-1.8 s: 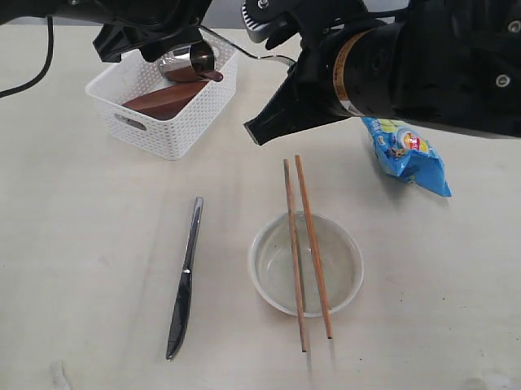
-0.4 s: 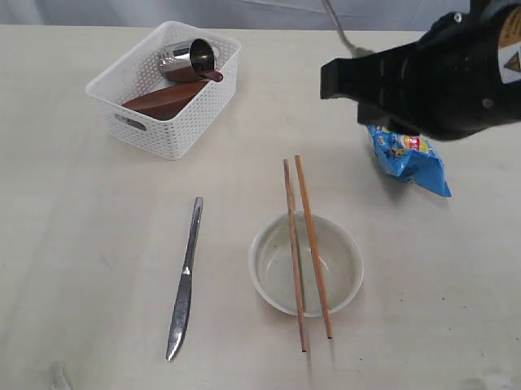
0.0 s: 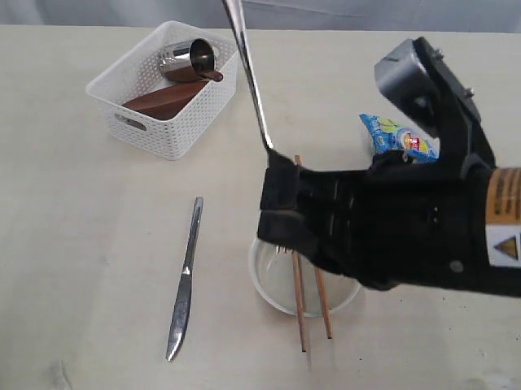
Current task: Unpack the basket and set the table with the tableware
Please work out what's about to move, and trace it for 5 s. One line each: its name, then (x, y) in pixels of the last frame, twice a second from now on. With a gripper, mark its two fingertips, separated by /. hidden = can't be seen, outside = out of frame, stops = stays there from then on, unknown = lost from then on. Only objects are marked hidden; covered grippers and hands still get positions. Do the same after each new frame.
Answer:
silver fork: (260, 122) (241, 125) (240, 122) (246, 116) (239, 116) (229, 117) (220, 118) (214, 118) (190, 122) (170, 125) (167, 122)
robot's left gripper: outside (30, 113)/(30, 113) (40, 144)/(40, 144) (128, 136)/(128, 136) (162, 107)/(162, 107) (172, 128)/(187, 127) (166, 123)/(185, 122) (184, 148)/(203, 146) (187, 115)/(206, 113) (189, 110)/(205, 108) (194, 108)/(197, 107)
robot's right gripper: (266, 224)/(267, 225) (244, 232)/(245, 232) (241, 227)/(242, 227) (242, 225)/(243, 225) (254, 203)/(255, 204) (243, 221)/(244, 221) (225, 218)/(227, 218) (219, 219)/(220, 219) (200, 219)/(202, 219) (170, 230)/(171, 231) (171, 232)/(172, 232)

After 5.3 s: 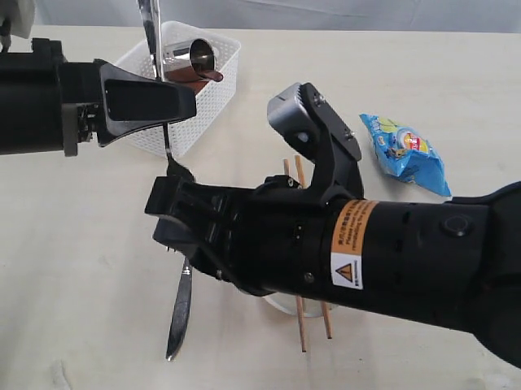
silver fork: (165, 120) (129, 103) (150, 152) (171, 201) (191, 250) (199, 257) (207, 264) (213, 270) (217, 275) (219, 275) (223, 276)
robot's left gripper: (192, 105)/(193, 104) (151, 77)/(153, 76) (171, 172)/(173, 172) (212, 232)/(214, 232) (210, 240)/(212, 239) (208, 256)/(210, 256) (217, 261)/(219, 261) (229, 256)/(231, 255) (232, 270)/(234, 269) (229, 265)/(232, 264) (220, 265)/(238, 261)
robot's right gripper: (158, 224)/(180, 234) (203, 200)/(208, 202) (394, 167)/(394, 167) (426, 203)/(426, 203) (426, 203)/(426, 203) (426, 203)/(426, 203) (426, 203)/(426, 203) (426, 203)/(426, 203) (426, 203)/(426, 203) (427, 207)/(427, 207) (429, 207)/(429, 207)

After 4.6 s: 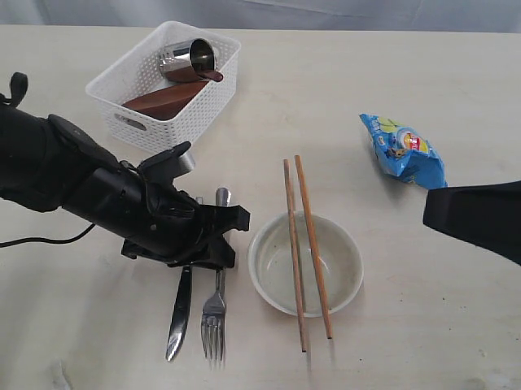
silver fork: (219, 275) (225, 276) (230, 278) stops
robot's left gripper: (225, 264)/(233, 262) (220, 265)/(239, 261) (223, 244)/(239, 242) (144, 161)/(144, 161) (53, 138)/(53, 138) (38, 116)/(38, 116) outside outside stops
robot's right gripper: (427, 207)/(427, 207) (433, 206)/(433, 206) (438, 205)/(438, 205) (453, 169)/(453, 169) (481, 37)/(481, 37) (339, 62)/(339, 62) (248, 44)/(265, 65) (217, 58)/(234, 81) (198, 68)/(211, 85) (199, 75)/(204, 81) (204, 80)/(209, 87)

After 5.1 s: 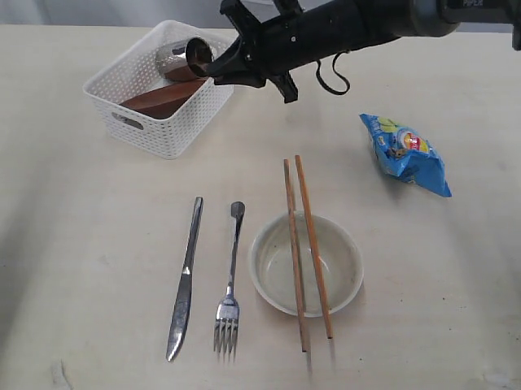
dark red wooden spoon: (200, 66) (229, 50) (300, 43) (402, 76) (370, 92) (339, 109) (333, 112) (333, 112) (333, 112) (340, 115) (370, 89)
robot's left gripper: outside outside outside (32, 2)/(32, 2) outside (224, 45)/(224, 46) (298, 71)/(284, 110) (324, 90)/(313, 129) (330, 100)/(324, 130) (335, 120)/(332, 129) (351, 113)/(352, 118)
robot's right gripper: (209, 73)/(215, 79) (238, 45)/(245, 51) (360, 47)/(367, 53) (453, 103)/(463, 103) (463, 112)/(471, 107) (399, 118)/(403, 109) (393, 122)/(396, 113) (393, 122)/(396, 113) (393, 122)/(396, 113) (399, 122)/(402, 112) (431, 104)/(466, 64)

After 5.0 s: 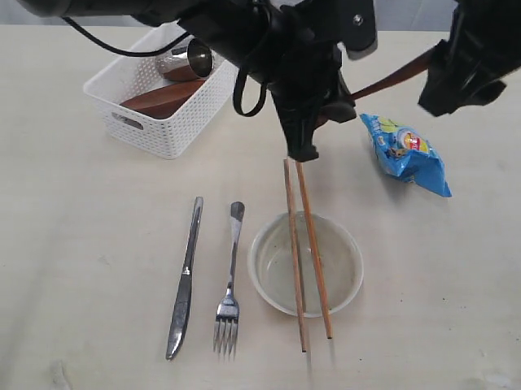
dark red wooden spoon: (370, 89) (433, 77) (498, 155) (488, 207) (489, 206) (490, 203) (501, 194) (519, 219) (456, 257) (399, 264) (389, 268)
robot's left gripper: (351, 113)/(352, 118) (444, 77)/(450, 77) (513, 222)/(519, 222) (505, 241)/(511, 242) (505, 241)/(511, 242) (504, 241)/(512, 242) (497, 249)/outside (429, 184)/(461, 173) (359, 58)/(359, 58) (105, 0)/(105, 0) outside
robot's right gripper: (431, 104)/(466, 64) outside outside (484, 167)/outside (472, 172)/(502, 186) (481, 175)/(493, 180) (496, 168)/(508, 173) (519, 160)/outside (457, 222)/(469, 226) (379, 240)/(389, 242) (377, 240)/(388, 241)

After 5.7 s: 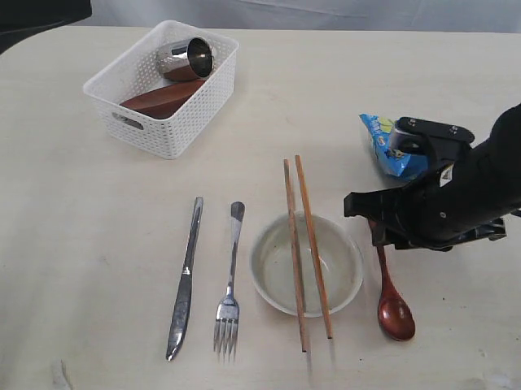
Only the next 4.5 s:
shiny steel cup: (185, 59) (185, 59) (185, 59) (185, 59) (185, 59) (188, 60) (196, 61) (198, 63) (199, 45) (208, 39)
white perforated plastic basket: (162, 89) (162, 89) (162, 89) (162, 89) (162, 89) (164, 88) (171, 86) stops
robot's left gripper: outside (94, 43)/(94, 43) (145, 14)/(168, 20) (171, 25)/(197, 35) (170, 42)/(198, 54) (173, 48)/(200, 61) (180, 46)/(190, 52) (182, 54)/(184, 55) (176, 24)/(178, 26) (188, 19)/(190, 20)
robot's right gripper: (377, 237)/(399, 241) (402, 179)/(427, 183) (408, 185)/(433, 187) (413, 204)/(439, 206) (416, 207)/(442, 207) (417, 207)/(443, 208) (418, 207)/(443, 208) (420, 207)/(446, 207) (420, 207)/(446, 207) (438, 202)/(465, 202)

